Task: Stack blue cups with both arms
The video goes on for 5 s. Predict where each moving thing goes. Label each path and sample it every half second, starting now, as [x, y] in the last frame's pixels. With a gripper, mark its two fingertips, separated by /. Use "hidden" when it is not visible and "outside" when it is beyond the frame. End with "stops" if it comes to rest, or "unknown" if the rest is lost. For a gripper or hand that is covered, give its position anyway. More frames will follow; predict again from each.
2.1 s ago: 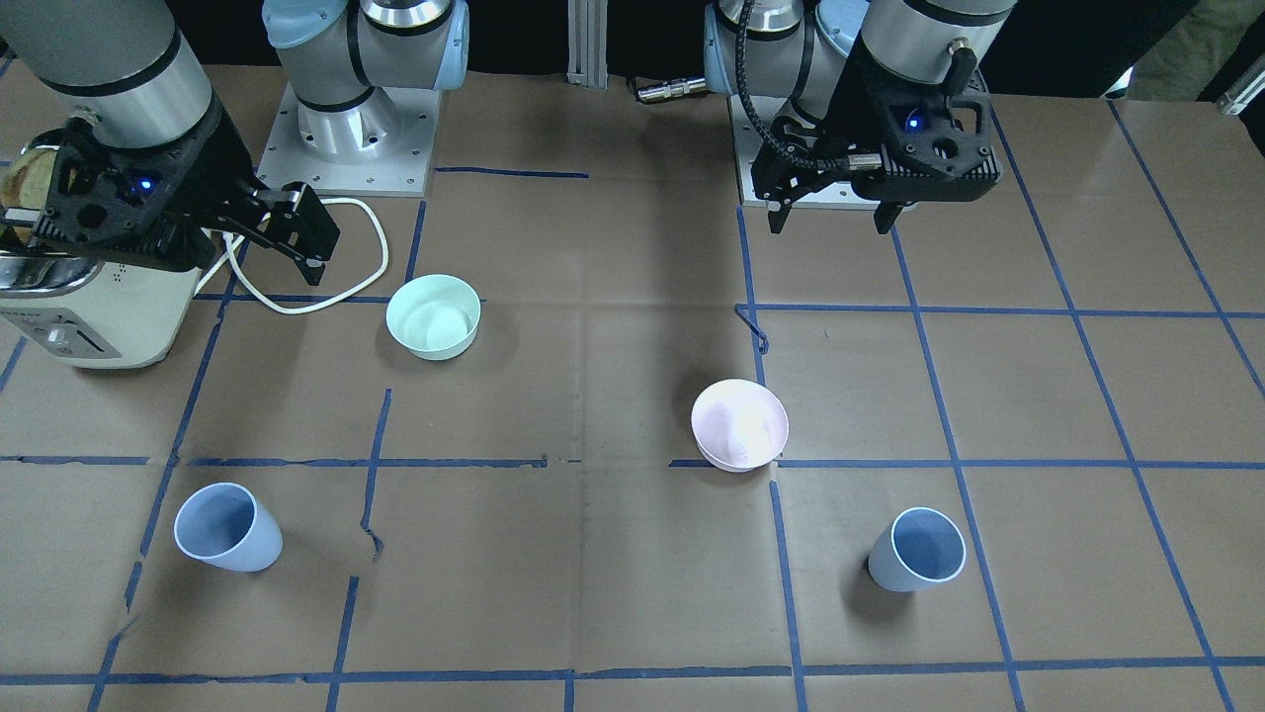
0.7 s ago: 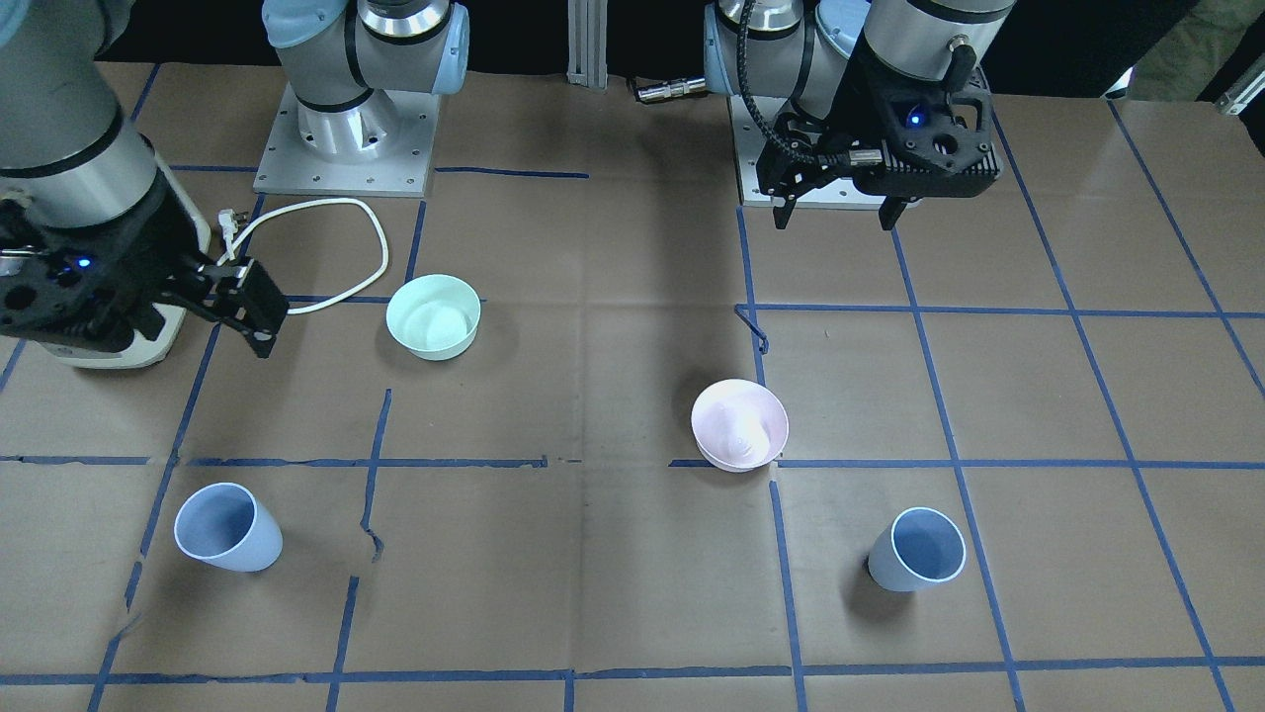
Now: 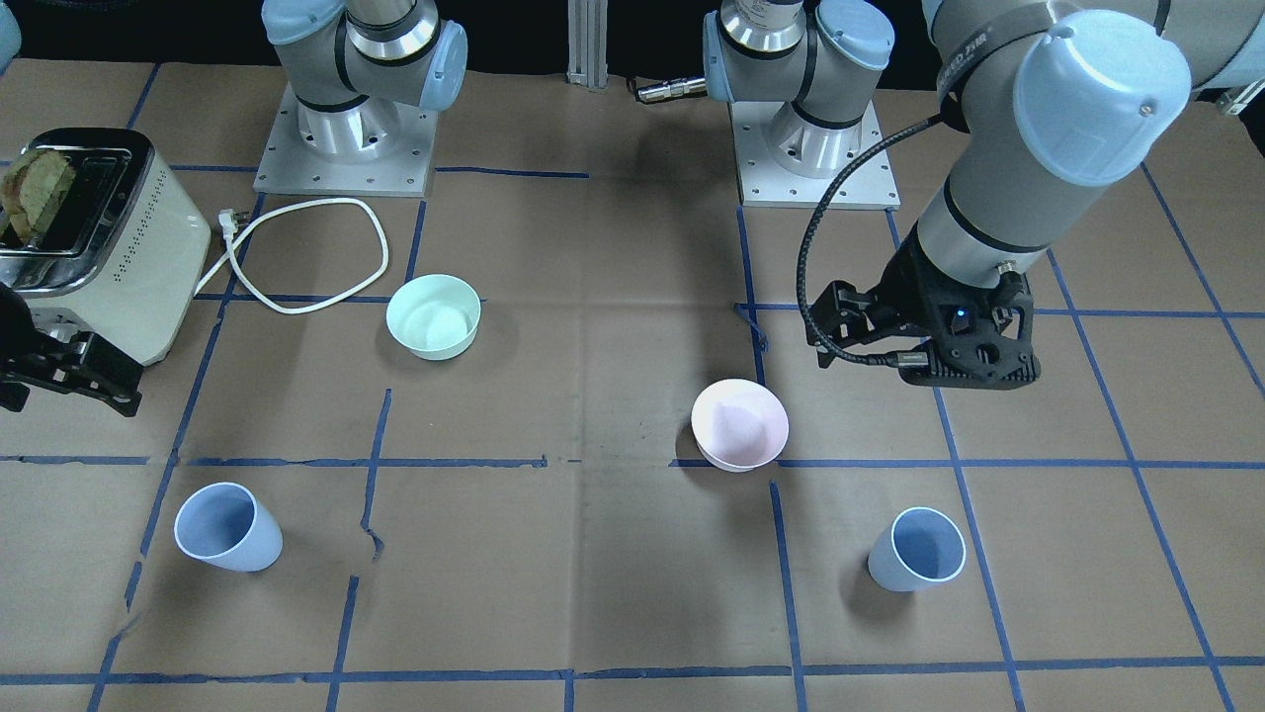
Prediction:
blue cup: [227, 528] [227, 528] [227, 528] [227, 528] [219, 526] [211, 524] [198, 512] [168, 452] [153, 421] [156, 426] [241, 455]
blue cup: [917, 550] [917, 550] [917, 550] [917, 550] hidden hidden hidden hidden [573, 550] [565, 550] [563, 550]
robot's left gripper: [913, 363]/[822, 358] [929, 469]/[843, 468] [922, 509]/[842, 509] [906, 536]/[836, 536] [885, 540]/[849, 539] [848, 551]/[844, 551] [689, 552]/[685, 552] [570, 544]/[566, 544] [559, 531]/[529, 532] [624, 494]/[536, 496] [774, 377]/[680, 371]
robot's right gripper: [131, 406]/[27, 400] [159, 483]/[64, 478] [199, 509]/[112, 505] [215, 516]/[132, 513] [215, 515]/[159, 513] [189, 516]/[185, 516] [152, 508]/[148, 507] [105, 428]/[100, 428] [105, 411]/[100, 411] [107, 417]/[102, 416] [161, 442]/[155, 441]

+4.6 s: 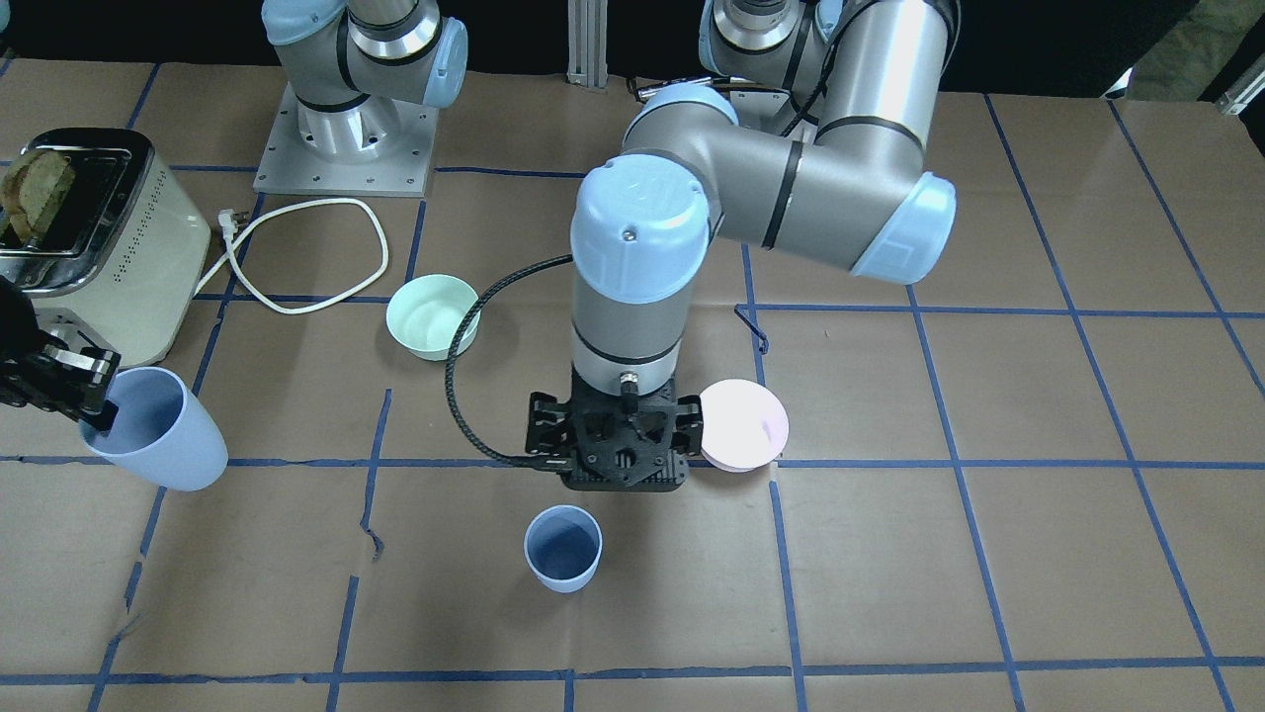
blue cup: [156, 427] [270, 465] [377, 495] [463, 505] [550, 515] [561, 524] [563, 533] stops
robot's left gripper: [655, 468]/[564, 467] [813, 340]/[718, 336] [884, 248]/[785, 248] [883, 246]/[785, 247] [882, 245]/[784, 245] [882, 242]/[784, 242] stops
robot's right gripper: [110, 420]/[105, 420] [198, 454]/[193, 453] [373, 484]/[368, 483] [509, 484]/[504, 483] [522, 493]/[517, 492] [524, 503]/[520, 502] [527, 511]/[523, 510] [547, 522]/[501, 512] [522, 513]/[429, 494] [367, 403]/[263, 393] [300, 305]/[196, 293]

